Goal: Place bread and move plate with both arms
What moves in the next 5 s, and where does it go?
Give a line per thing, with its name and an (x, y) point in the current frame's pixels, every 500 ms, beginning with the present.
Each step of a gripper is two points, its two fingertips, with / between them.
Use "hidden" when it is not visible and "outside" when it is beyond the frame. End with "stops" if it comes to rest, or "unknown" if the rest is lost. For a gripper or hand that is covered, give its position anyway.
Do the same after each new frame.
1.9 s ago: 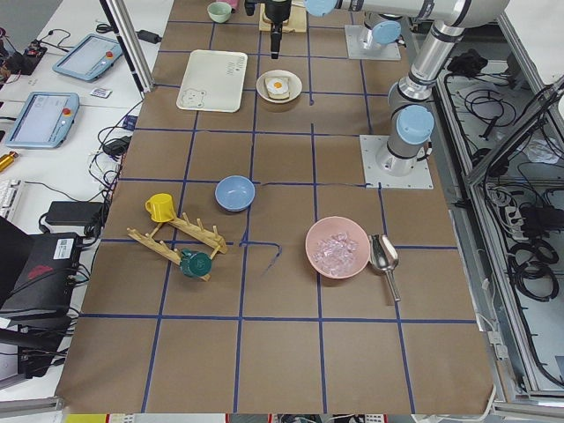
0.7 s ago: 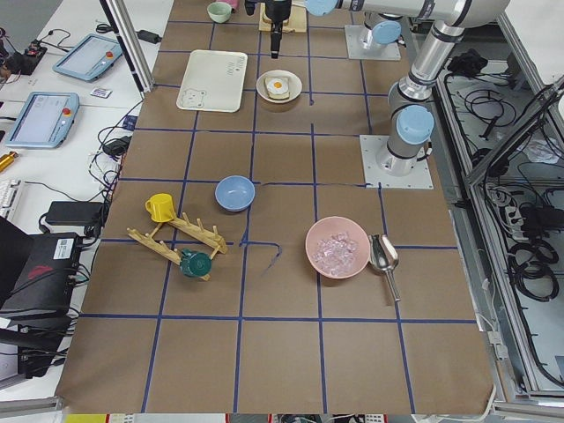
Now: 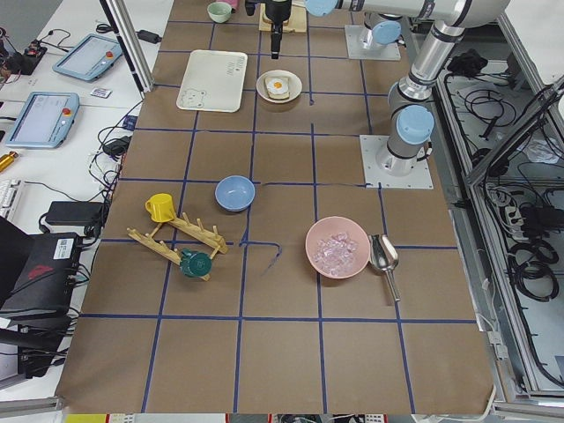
robot's right gripper: outside outside outside outside outside outside outside (266, 4)/outside (266, 14)/(270, 4) (269, 16)/(272, 9) (270, 19)/(272, 12)

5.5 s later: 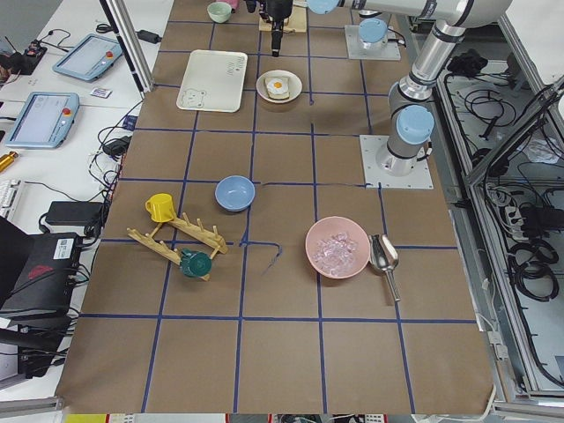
bread slice: (277, 18) (277, 18) (277, 18) (277, 18) hidden hidden hidden hidden hidden (290, 64) (287, 71)
robot's right gripper: (270, 20)/(272, 13) (271, 21)/(272, 14) (272, 21)/(273, 14) (272, 22)/(274, 15) (273, 19)/(273, 17) (276, 12)/(276, 11) (275, 1)/(275, 1) (273, 14)/(273, 13) (280, 40)/(281, 40) (283, 59)/(283, 59) (279, 66)/(279, 65)

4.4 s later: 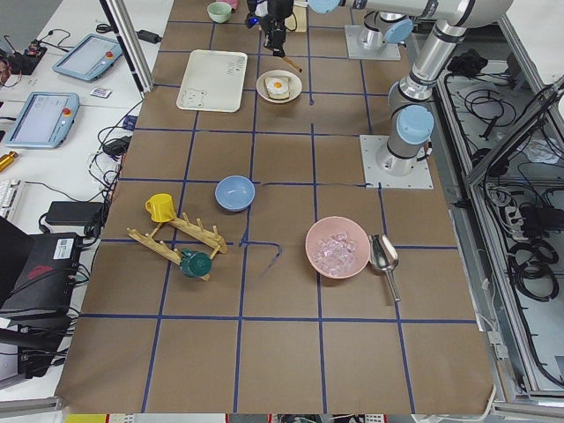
bread slice: (291, 63) (288, 70) (284, 77) (281, 79) stops
robot's left gripper: (276, 57)/(278, 39) (276, 57)/(278, 39) (276, 57)/(278, 39) (276, 57)/(278, 39) (276, 58)/(277, 40) (272, 70)/(273, 53) (269, 94)/(271, 77) (275, 107)/(275, 91) (282, 110)/(280, 95) (283, 112)/(281, 101) (282, 108)/(281, 106)
robot's right gripper: (284, 57)/(284, 56) (280, 64)/(280, 64) (277, 69)/(278, 69) (271, 73)/(275, 69) (262, 52)/(267, 44) (267, 21)/(268, 8) (273, 3)/outside outside outside outside outside

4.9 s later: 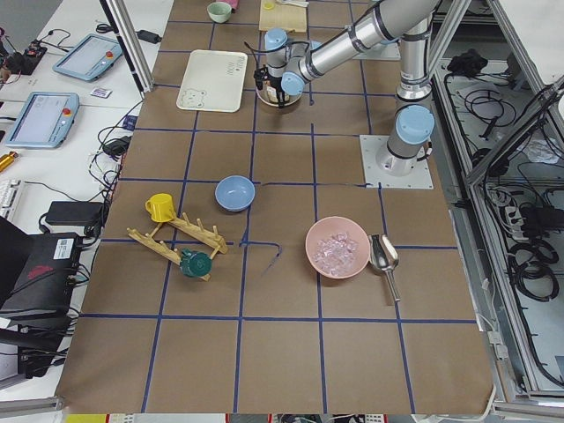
bread slice: (281, 83) (278, 80) (275, 76) (259, 73) (241, 70) (224, 69) (214, 72) stops
cream plate with egg toast: (279, 90) (276, 87) (273, 83) (258, 80) (239, 77) (223, 76) (213, 79) stops
robot's left gripper: (282, 108)/(281, 106) (280, 103)/(279, 102) (274, 96)/(274, 96) (268, 93)/(268, 93) (249, 86)/(249, 86) (223, 86)/(223, 85) (217, 93)/(217, 92) (217, 92)/(216, 83) (234, 72)/(233, 51) (263, 51)/(262, 31) (277, 54)/(275, 37)

